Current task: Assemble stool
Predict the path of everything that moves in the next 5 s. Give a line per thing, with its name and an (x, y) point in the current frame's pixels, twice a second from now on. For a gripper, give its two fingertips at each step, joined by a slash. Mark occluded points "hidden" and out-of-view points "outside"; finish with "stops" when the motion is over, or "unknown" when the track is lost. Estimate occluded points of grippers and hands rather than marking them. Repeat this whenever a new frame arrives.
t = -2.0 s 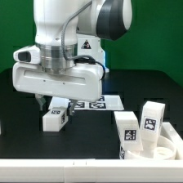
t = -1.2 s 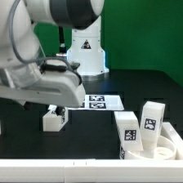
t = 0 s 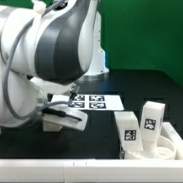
white stool leg: (56, 119) (55, 106) (53, 93) (65, 83) (77, 74) (118, 74) (159, 86) (168, 98) (161, 112) (159, 118) (161, 126)
gripper: (39, 114)/(64, 120) (44, 117)/(59, 121) (47, 93)/(61, 96) (53, 90)/(67, 93) (70, 73)/(86, 75) (118, 63)/(137, 63) (155, 85)/(174, 83) (155, 94)/(174, 93) (153, 106)/(173, 105) (151, 112)/(170, 112) (155, 122)/(174, 122)

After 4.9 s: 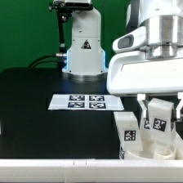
white stool leg: (161, 125) (163, 132) (162, 133) (159, 133) (159, 133) (159, 133) (159, 133) (158, 133) (157, 133) (159, 133) (162, 134)
white stool leg: (129, 133) (128, 133) (128, 133) (125, 134) (125, 134) (125, 134) (124, 133) (122, 133) (120, 132) (121, 132) (124, 132)
white stool leg: (151, 125) (150, 125) (150, 125) (148, 125) (148, 125) (148, 125) (147, 125) (147, 125) (146, 125) (148, 125) (150, 125)
round white stool seat: (148, 152) (148, 152) (147, 152) (144, 152) (144, 152) (144, 152) (143, 152) (142, 152) (140, 151) (142, 151) (144, 152)
gripper: (154, 120)/(173, 120) (155, 128)/(174, 128) (147, 128)/(181, 129) (135, 102)/(174, 105) (135, 104)/(175, 106) (139, 103)/(176, 103) (150, 115)/(173, 109) (147, 124)/(175, 119) (151, 123)/(168, 121) (149, 122)/(169, 125) (153, 122)/(171, 127)

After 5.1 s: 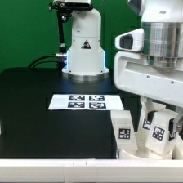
white stool leg: (162, 134) (166, 136) (168, 136) (168, 136) (168, 136) (169, 137) (169, 137) (169, 137) (169, 137) (168, 138) (166, 137)
white stool leg: (124, 132) (126, 132) (127, 132) (127, 132) (127, 132) (127, 132) (127, 132) (127, 132) (128, 132) stops
white stool leg: (150, 126) (153, 126) (155, 126) (155, 126) (155, 126) (155, 126) (155, 126) (155, 126) (154, 126) (153, 126) (152, 126)
round white stool seat: (144, 152) (147, 152) (148, 152) stops
gripper: (154, 122)/(171, 128) (163, 122)/(170, 128) (155, 114)/outside (153, 115)/outside (155, 116)/outside (169, 120)/outside (166, 125)/(180, 115) (165, 137)/(176, 129) (164, 135)/(176, 131) (157, 134)/(178, 136) (155, 132)/(174, 137)

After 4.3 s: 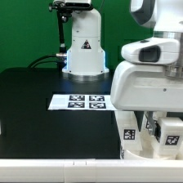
white stool leg: (168, 138) (167, 137) (165, 137) (164, 137) (164, 136) (162, 136) stops
white stool leg: (153, 126) (153, 126) (152, 126) (152, 126) (152, 124) (149, 125) stops
gripper: (160, 135)/(177, 134) (156, 134)/(176, 137) (159, 131)/(171, 138) (163, 131)/(165, 138) (170, 130)/(168, 138) (161, 112)/(180, 120) (159, 111)/outside (153, 112)/outside (149, 119)/(181, 111) (147, 121)/(172, 111) (157, 131)/(174, 118)

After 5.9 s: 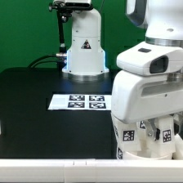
white stool leg: (162, 137) (165, 137) (167, 137) (170, 137) (170, 135) stops
white stool leg: (126, 134) (128, 134) (129, 134) (131, 134) stops
gripper: (155, 137)/(170, 134) (154, 137)/(174, 138) (158, 131)/(173, 137) (166, 132)/(170, 139) (164, 116)/outside (160, 116)/outside (161, 116)/outside (164, 116)/outside (164, 117)/outside outside/(177, 113) (178, 134)/(166, 118)

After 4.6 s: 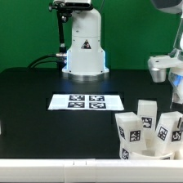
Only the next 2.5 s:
white stool leg: (170, 134) (170, 134) (170, 133) (163, 133) (157, 134) (151, 134)
white stool leg: (131, 134) (131, 134) (132, 133) (128, 125) (127, 120) (129, 118)
white stool leg: (147, 123) (147, 123) (144, 122) (157, 123) (164, 124) (168, 127)
round white stool seat: (147, 150) (147, 150) (147, 149) (146, 147) stops
gripper: (181, 128)/(174, 113) (177, 134)/(166, 118) (168, 129)/(169, 122) (153, 126)/(167, 123) (146, 125)/(165, 127) (142, 125)/(162, 129)

